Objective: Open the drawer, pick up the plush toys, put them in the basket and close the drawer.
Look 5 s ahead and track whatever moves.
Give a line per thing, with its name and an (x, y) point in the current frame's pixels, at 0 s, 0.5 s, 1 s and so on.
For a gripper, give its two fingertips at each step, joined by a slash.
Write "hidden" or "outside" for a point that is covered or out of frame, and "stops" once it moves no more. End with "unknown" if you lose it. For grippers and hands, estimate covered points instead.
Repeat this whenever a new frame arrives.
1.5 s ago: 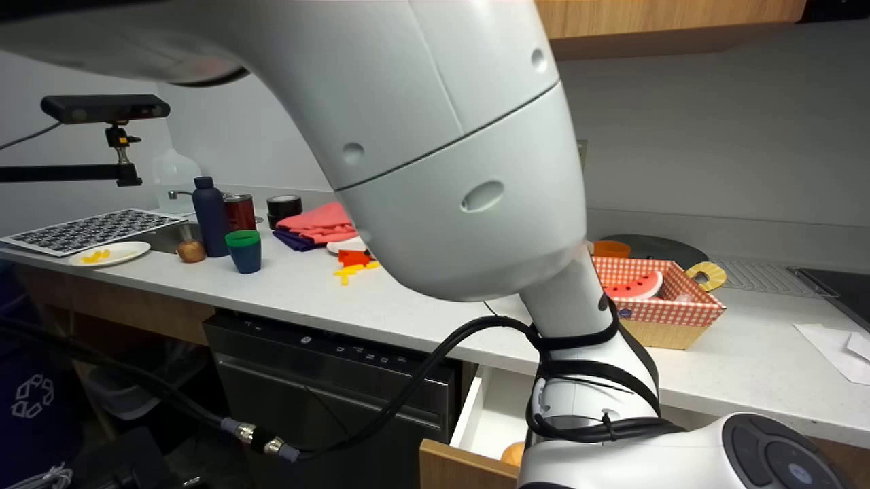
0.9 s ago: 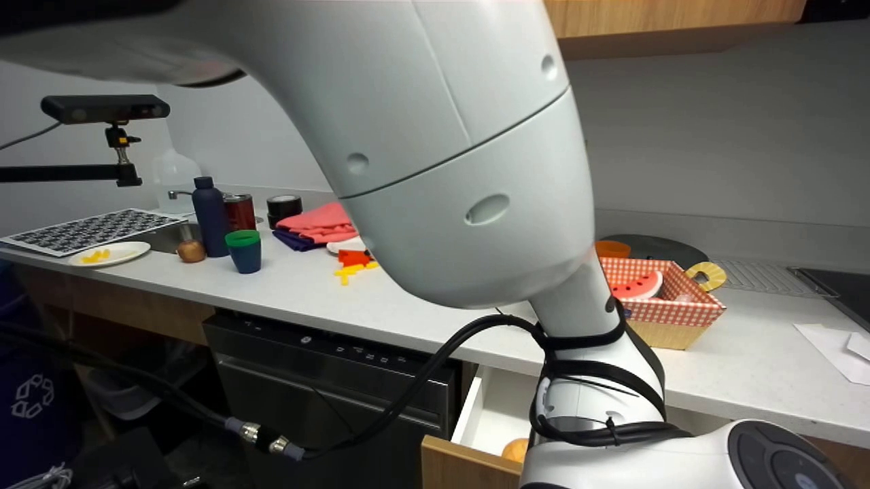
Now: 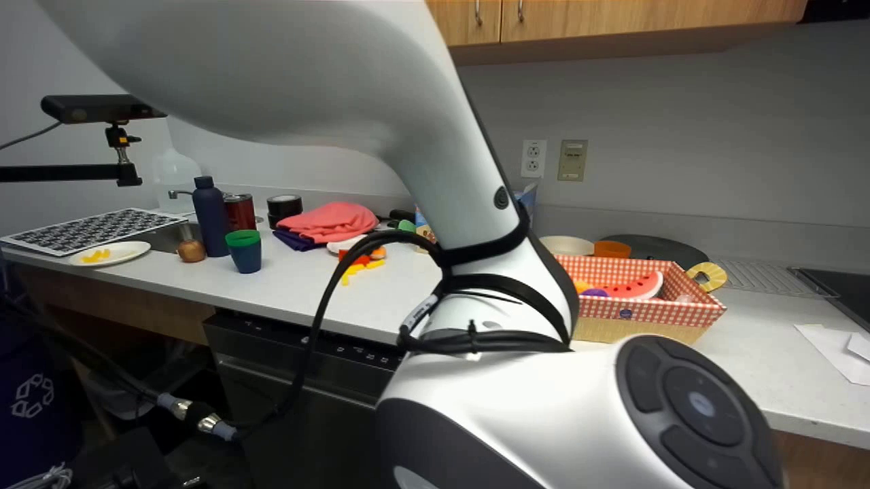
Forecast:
white drawer with wooden front: hidden hidden hidden (598, 454) (598, 454) (598, 454) (598, 454) (598, 459) (596, 469) (595, 477) (595, 477)
gripper: outside outside outside/(503, 449) (568, 389)/(503, 362) (568, 400)/(504, 374) (587, 421)/(521, 402) (593, 468)/(528, 444) outside/(542, 486) outside outside/(521, 481) outside

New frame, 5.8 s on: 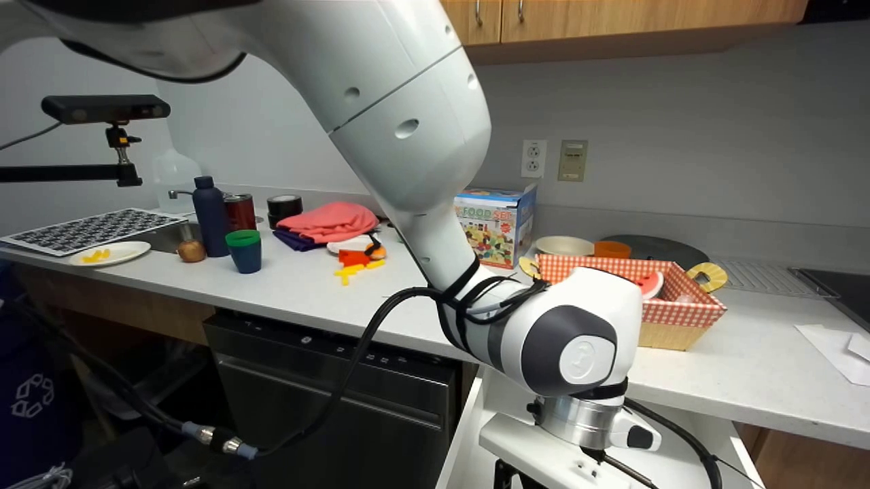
pineapple plush toy: hidden hidden (593, 399) (570, 230) (575, 214) (587, 213) (616, 238) (639, 268) (638, 277) stops
gripper: outside outside (585, 391)/(575, 389) (564, 218)/(555, 219) (554, 202)/(545, 203) (581, 203)/(573, 204) (606, 229)/(598, 229) (655, 217)/(612, 220) (747, 217)/(669, 230) (797, 337)/(701, 336) (786, 350)/(691, 346)

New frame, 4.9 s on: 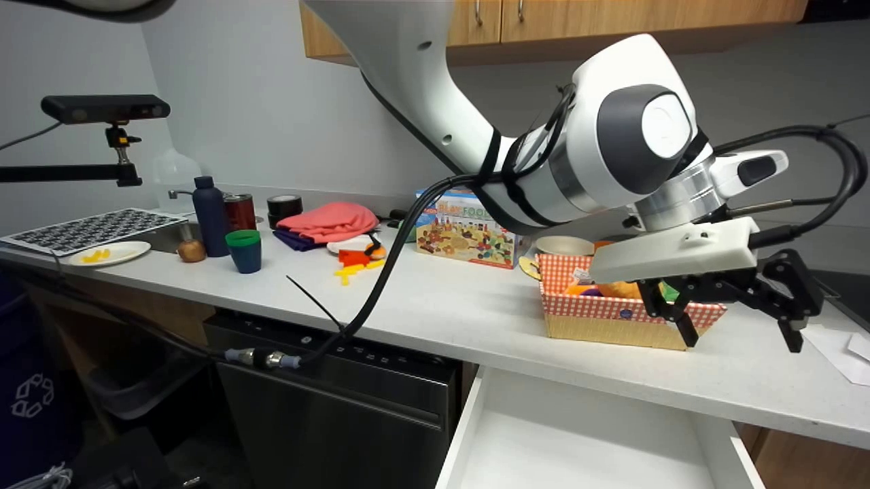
banana plush toy: hidden hidden hidden hidden hidden hidden hidden hidden hidden (731, 437) (704, 372)
gripper: (793, 344)/(698, 342) (750, 432)/(659, 413) outside outside outside outside outside outside outside (762, 454)/(744, 447) (746, 443)/(728, 436)

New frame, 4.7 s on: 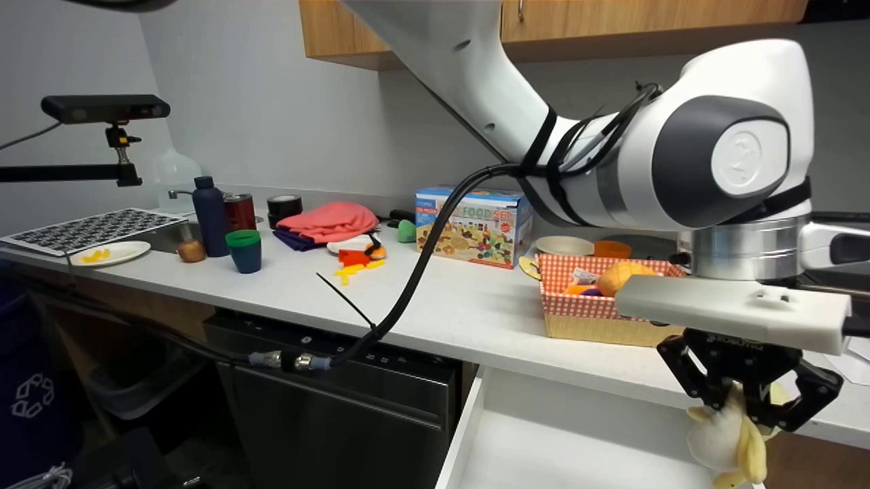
banana plush toy: (731, 437) (680, 315) (638, 237) (612, 226) (578, 249) (561, 270) (561, 270) (561, 270) (561, 270) (561, 270) hidden
gripper: (751, 449)/(733, 442) (712, 356)/(698, 352) (634, 223)/(625, 222) (612, 225)/(601, 224) (632, 224)/(590, 219) (681, 227)/(614, 223) (763, 372)/(666, 351) outside/(658, 452) outside/(660, 455) outside outside

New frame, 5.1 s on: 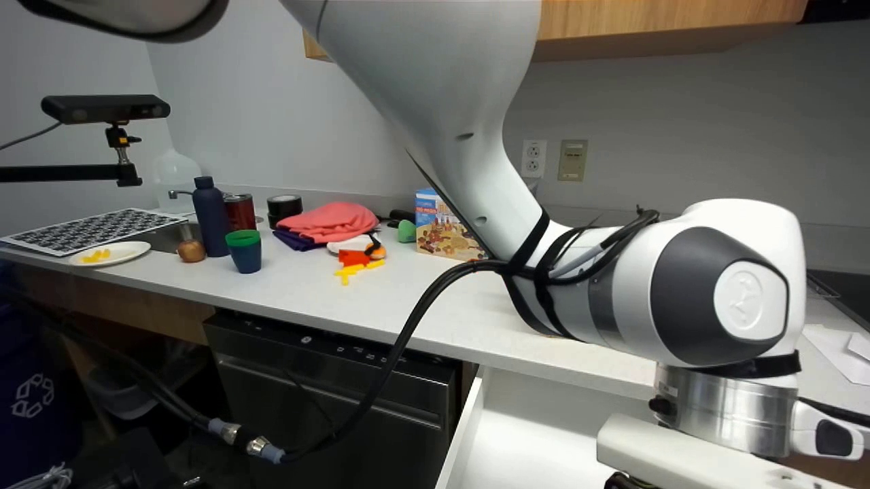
white drawer with wooden front: (595, 477) (595, 477) (595, 477) (596, 470) (597, 464) (598, 457) (603, 447) (607, 438) (610, 429) stops
gripper: outside outside outside outside outside outside (654, 464)/(583, 437) (657, 381)/(589, 362) (654, 292)/(578, 279) (625, 262)/(546, 251) (623, 264)/(544, 253)

